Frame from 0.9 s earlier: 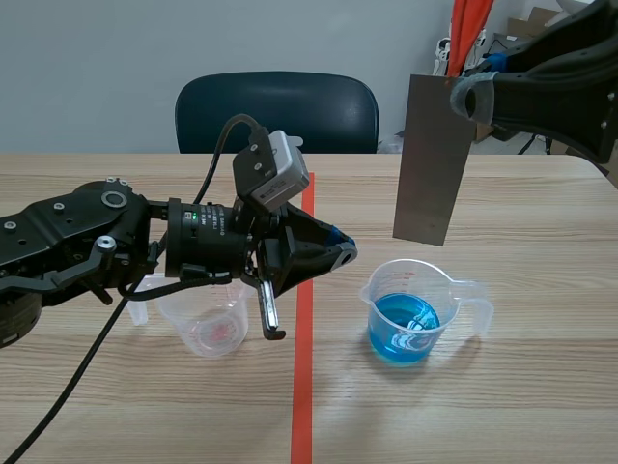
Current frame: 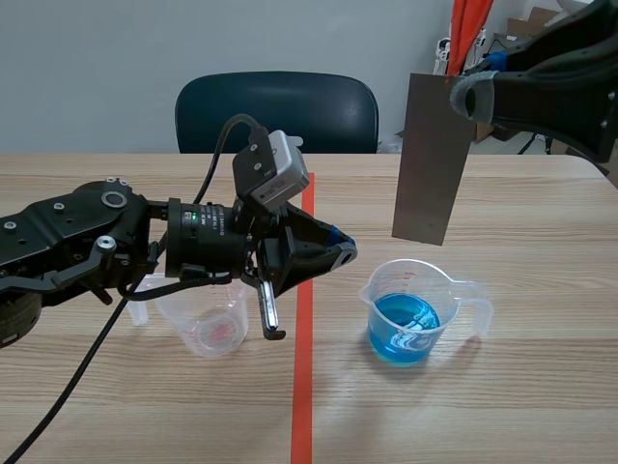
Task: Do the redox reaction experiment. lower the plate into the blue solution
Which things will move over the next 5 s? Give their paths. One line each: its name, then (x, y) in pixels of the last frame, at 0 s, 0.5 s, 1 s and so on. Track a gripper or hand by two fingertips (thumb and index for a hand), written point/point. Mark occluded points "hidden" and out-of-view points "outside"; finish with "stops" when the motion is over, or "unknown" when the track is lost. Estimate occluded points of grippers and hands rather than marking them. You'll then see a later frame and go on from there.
metal plate with red ribbon: (433, 152) (432, 172) (451, 188) (470, 203) (466, 203) (463, 202) (459, 202) (472, 152) (476, 153) (458, 179) (441, 202)
robot's left gripper: (344, 240)/(344, 240) (263, 229)/(263, 229) (101, 289)/(101, 289) (16, 438)/(16, 438) outside outside outside outside outside stops
robot's right gripper: (467, 90)/(467, 89) (463, 113)/(464, 112) (493, 129)/(493, 128) (516, 158)/(516, 157) (492, 195)/(492, 194) (484, 186)/(484, 185) (496, 153)/(496, 152) (521, 90)/(521, 90) (523, 92)/(523, 91) (495, 125)/(495, 124) (465, 158)/(465, 157)

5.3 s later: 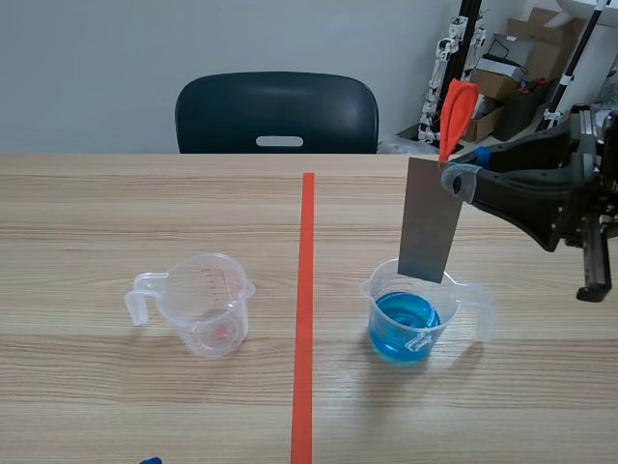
metal plate with red ribbon: (431, 216) (422, 246) (416, 271) (416, 279) (417, 287) stops
robot's right gripper: (456, 172)/(456, 171) (445, 201)/(445, 200) (431, 241)/(431, 240) (433, 243)/(433, 242) (434, 255)/(434, 254) stops

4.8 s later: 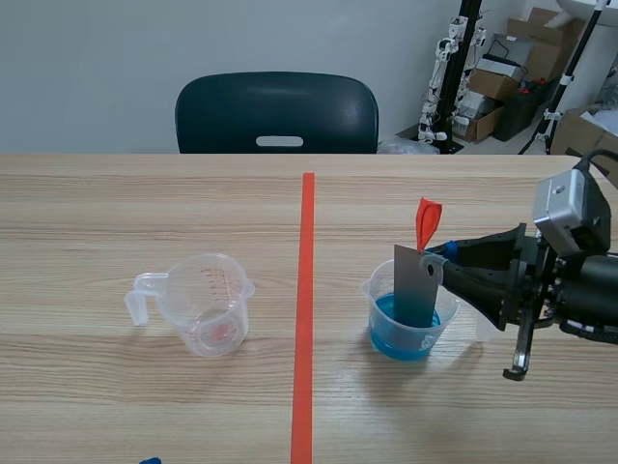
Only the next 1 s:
human hand: outside (616, 50)/(604, 60) (589, 68)/(570, 87)

